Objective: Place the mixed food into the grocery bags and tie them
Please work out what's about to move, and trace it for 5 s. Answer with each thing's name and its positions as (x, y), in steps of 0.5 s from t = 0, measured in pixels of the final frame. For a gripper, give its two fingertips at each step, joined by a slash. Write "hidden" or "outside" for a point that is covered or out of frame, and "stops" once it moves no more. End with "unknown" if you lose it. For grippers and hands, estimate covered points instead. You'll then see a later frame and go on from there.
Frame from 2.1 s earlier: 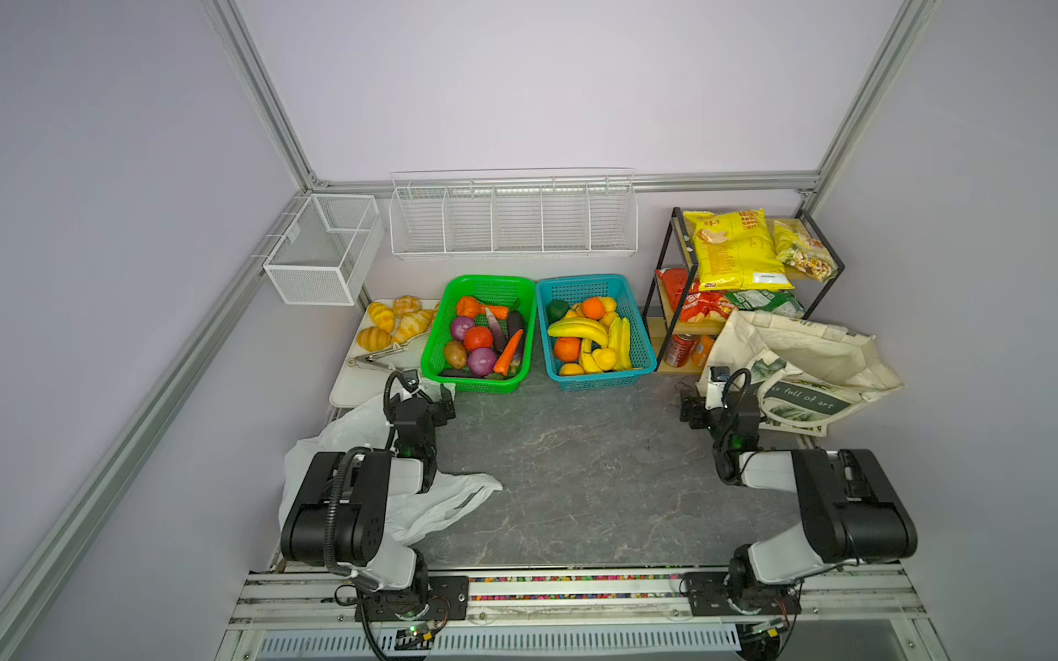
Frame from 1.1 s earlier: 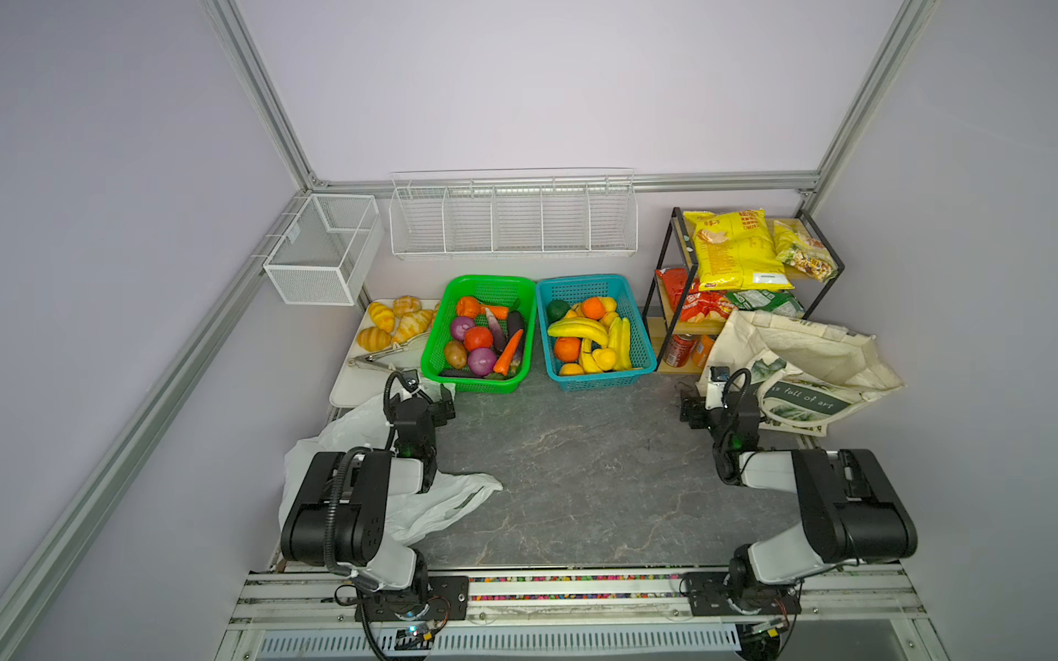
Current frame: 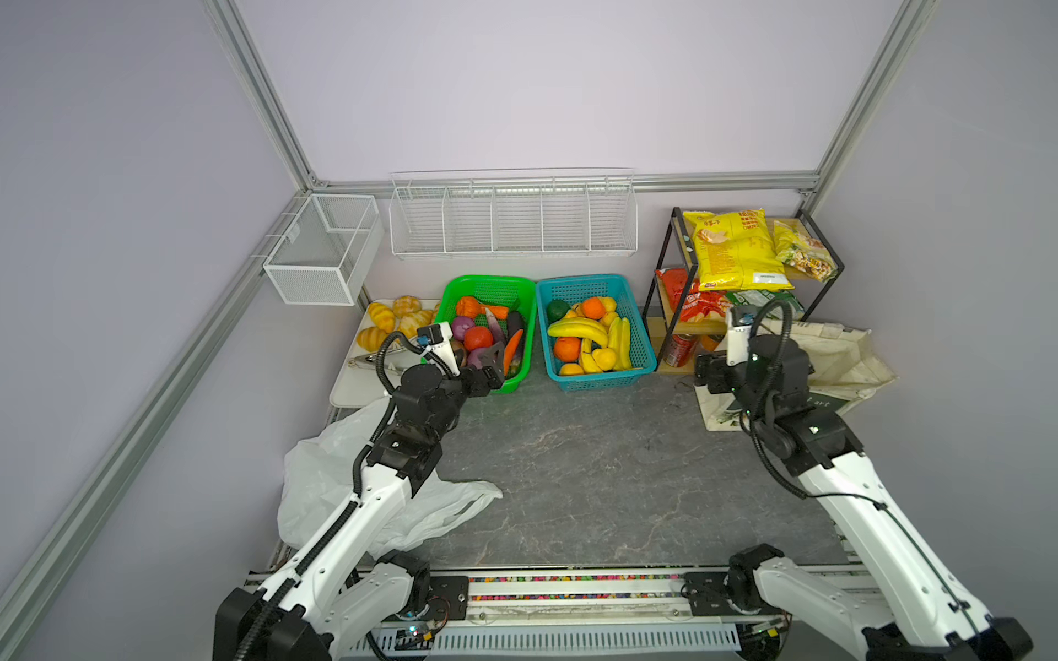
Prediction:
cream canvas tote bag: (792, 373) (781, 385) (744, 401) (628, 422) (609, 413) (610, 411) (590, 421) stops
red snack bag: (698, 296) (698, 296) (698, 296) (698, 296) (698, 296) (698, 296) (698, 296) (698, 296) (697, 296) (703, 304) (697, 330)
robot's left gripper: (462, 350)/(500, 345) (482, 362)/(516, 357) (474, 369)/(511, 364) (462, 365)/(498, 355) (525, 338)/(562, 353) (600, 358)/(608, 367) (550, 374)/(552, 375) (559, 369)/(560, 369) stops
robot's right gripper: (696, 349)/(745, 344) (736, 363)/(764, 364) (700, 387)/(703, 387) (577, 426)/(582, 416) (632, 381)/(656, 358) (682, 373)/(724, 367) (751, 357)/(792, 374) (726, 331)/(745, 353) (730, 298)/(742, 323) (734, 312)/(735, 314) (750, 333)/(750, 334)

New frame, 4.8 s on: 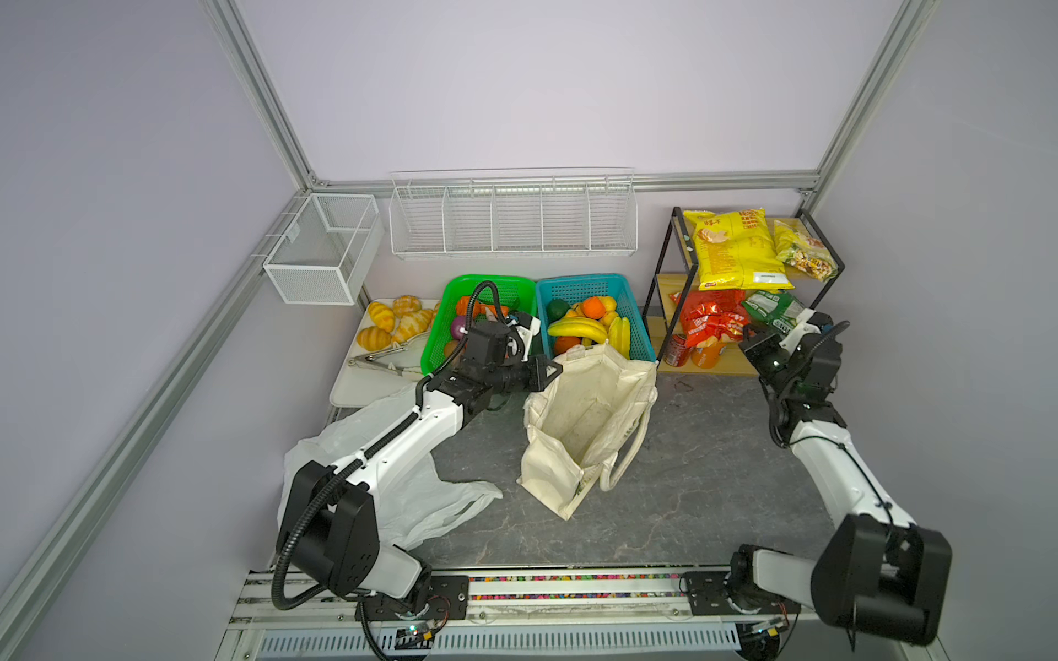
red snack bag: (712, 317) (673, 348) (634, 379) (624, 392) (597, 408) (585, 426) stops
robot's right gripper: (745, 325)/(746, 326) (737, 320)/(738, 321) (613, 356)/(614, 356) (618, 362)/(618, 361) (599, 381)/(600, 381) (592, 399)/(593, 399) (593, 401)/(614, 393) (702, 346)/(745, 355) (771, 337)/(788, 368) (778, 322)/(786, 347) (779, 328)/(786, 348)

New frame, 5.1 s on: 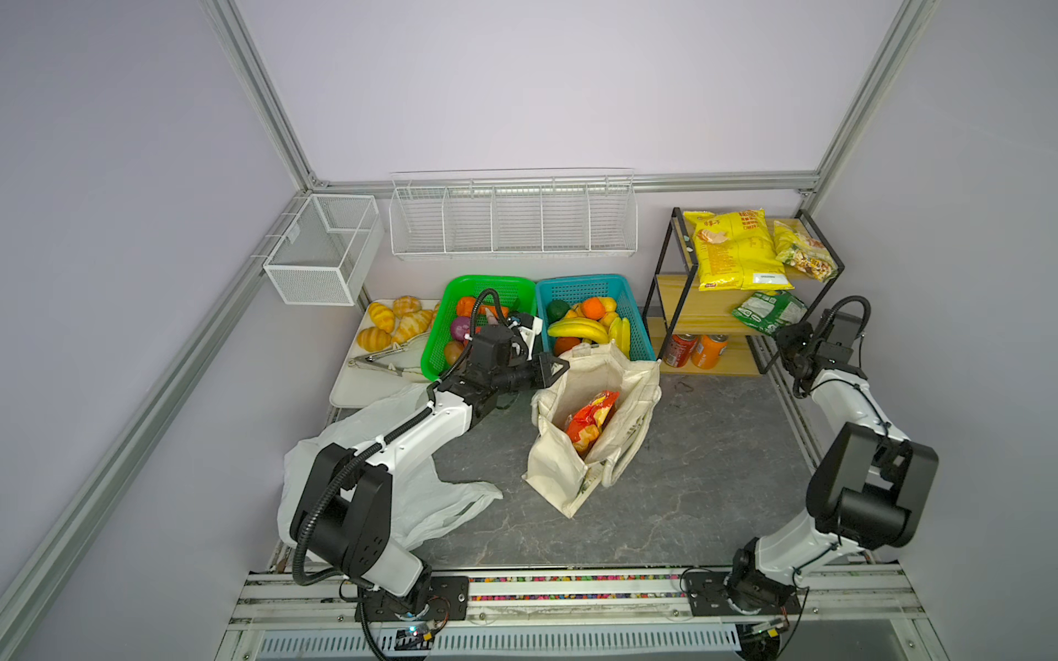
green snack bag: (769, 311) (769, 311) (759, 319) (747, 385) (634, 360) (590, 388) (584, 403) (580, 392) (587, 404) (582, 400) (590, 397)
robot's right gripper: (780, 328)/(786, 345) (786, 329)/(787, 333) (780, 328)/(780, 330) (756, 345)/(757, 346) (661, 334)/(662, 333) (604, 363)/(605, 363) (591, 370)/(592, 369) (595, 360)/(596, 359) (597, 376)/(598, 375) (596, 399)/(613, 392) (637, 398)/(671, 395)

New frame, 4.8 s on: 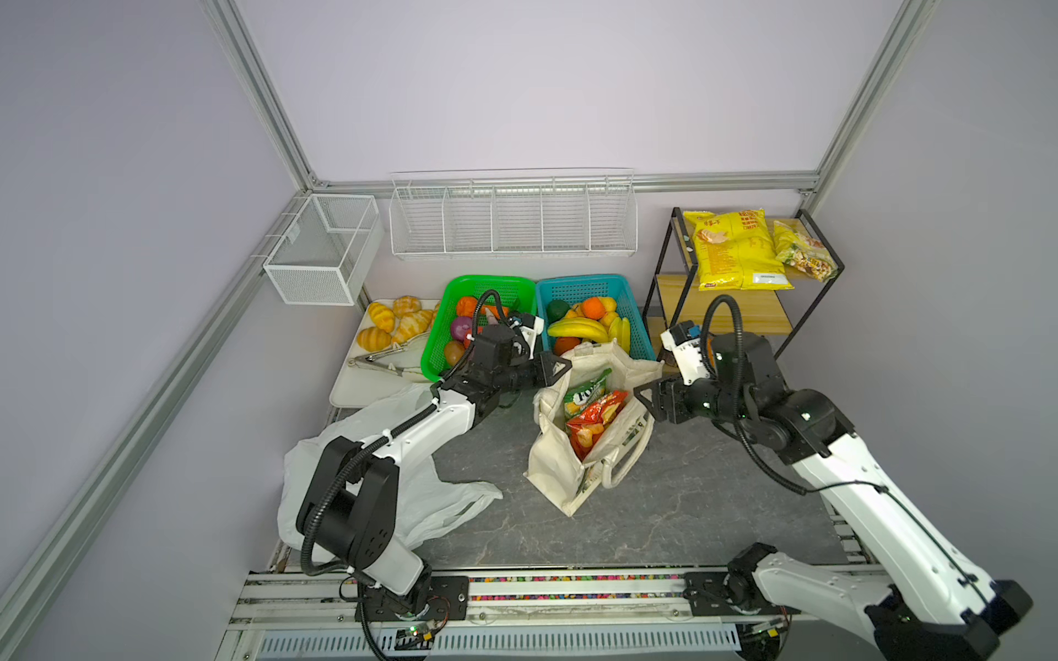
cream canvas tote bag: (590, 426) (599, 425) (626, 423) (644, 421) (649, 424) (651, 425) (651, 425) (651, 425) (652, 425) (656, 425) (682, 424)
white plastic bag: (374, 479) (374, 479) (374, 479) (374, 479) (374, 479) (374, 479) (375, 479) (382, 479) (402, 477) (422, 473) (440, 471)
red snack bag: (595, 423) (605, 419) (634, 412) (654, 408) (657, 414) (658, 419) (658, 420) (658, 420) (658, 421) (658, 424) (687, 419)
green snack bag: (587, 397) (594, 397) (616, 399) (627, 402) (626, 404) (627, 406) (627, 407) (627, 409) (627, 411) hidden hidden
robot's left gripper: (570, 365)/(571, 365) (573, 367)/(573, 366) (616, 385)/(617, 385) (604, 381)/(605, 381) (581, 371)/(599, 370) (444, 373)/(470, 364) (412, 444)/(440, 432) (414, 440)/(423, 436) (429, 426)/(430, 426) (441, 417)/(442, 417) (468, 409)/(469, 409)
robot's right gripper: (634, 391)/(662, 382) (645, 395)/(652, 395) (699, 369)/(703, 370) (713, 376)/(717, 376) (701, 374)/(732, 374) (645, 364)/(684, 349) (627, 373)/(664, 353) (625, 373)/(661, 353) (597, 369)/(633, 355) (593, 391)/(617, 382) (668, 395)/(687, 390)

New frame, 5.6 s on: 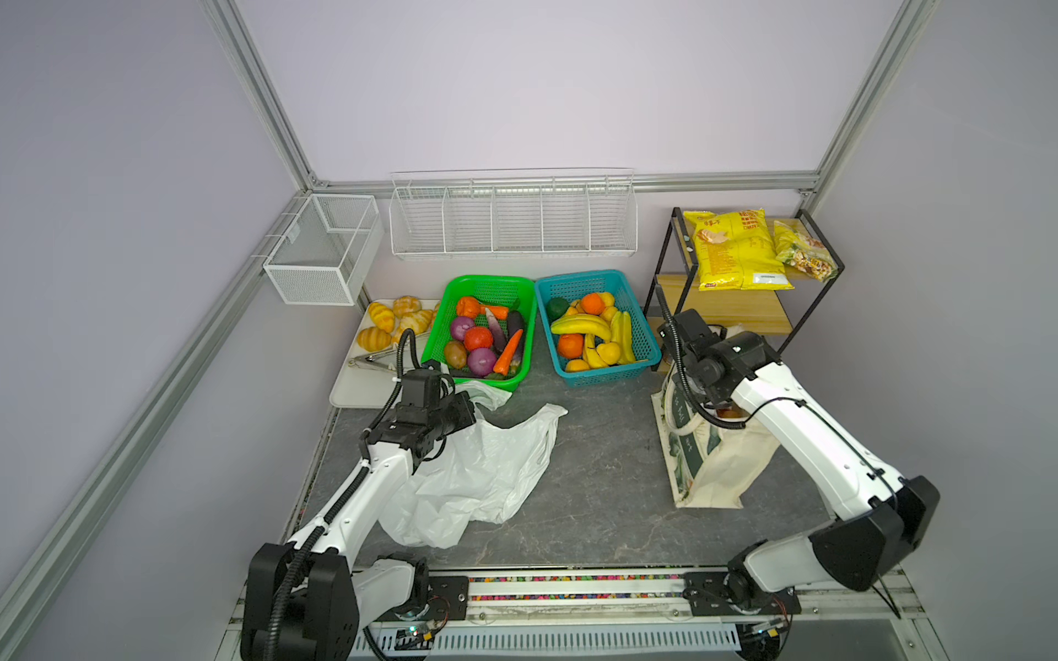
white plastic bag: (463, 468) (472, 465) (491, 459) (515, 441) (527, 434) (535, 422) (514, 428) (486, 440) (505, 427) (525, 411) (532, 407)
robot's left gripper: (471, 407)/(472, 406) (476, 405)/(477, 405) (495, 399)/(496, 399) (509, 395)/(510, 395) (515, 387)/(516, 387) (516, 380)/(516, 380) (489, 380)/(490, 380) stops
robot's right gripper: (700, 383)/(718, 373) (702, 394)/(719, 382) (646, 373)/(686, 344) (597, 377)/(628, 349) (636, 365)/(671, 337) (570, 388)/(599, 369) (596, 382)/(598, 381) (554, 388)/(576, 380) (532, 414)/(555, 405) (567, 395)/(568, 394) (576, 400)/(584, 396)

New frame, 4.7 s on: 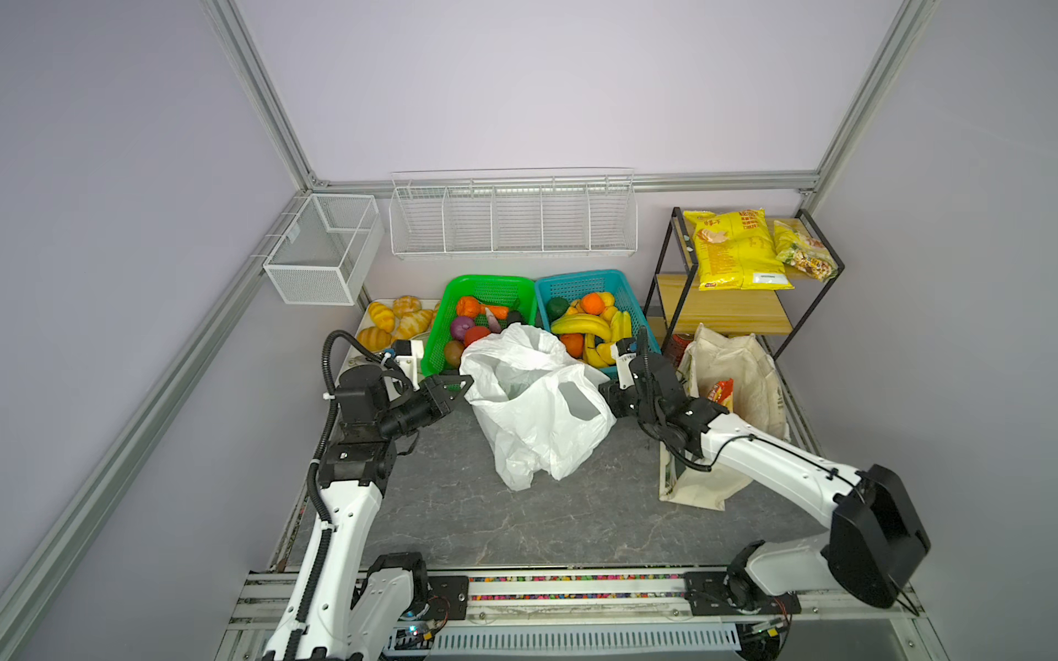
white plastic bag: (534, 405) (531, 408) (527, 411) (526, 411) (526, 411) (525, 410) (526, 410) (525, 417) (522, 423) stops
yellow banana bunch: (580, 327) (580, 327) (580, 327) (580, 327) (578, 326) (584, 312) (603, 335) (607, 394) (602, 441) (592, 443) (569, 425)
robot's left gripper: (470, 380)/(471, 380) (484, 383)/(485, 383) (464, 386)/(465, 385) (462, 386)/(462, 385) (462, 386)/(462, 385) (462, 383)/(463, 383) (465, 379)/(466, 379) (476, 380)/(477, 379) (483, 378)/(484, 377) (490, 381)/(490, 381) (513, 387)/(513, 387)
robot's right gripper: (599, 388)/(600, 388) (565, 395)/(584, 382) (589, 353)/(621, 338) (578, 347)/(604, 325) (585, 335)/(595, 321) (589, 324)/(595, 315) (619, 324)/(630, 317) (611, 405)/(618, 395) (612, 442)/(617, 432) (602, 449)/(607, 439) (584, 424)/(587, 413)

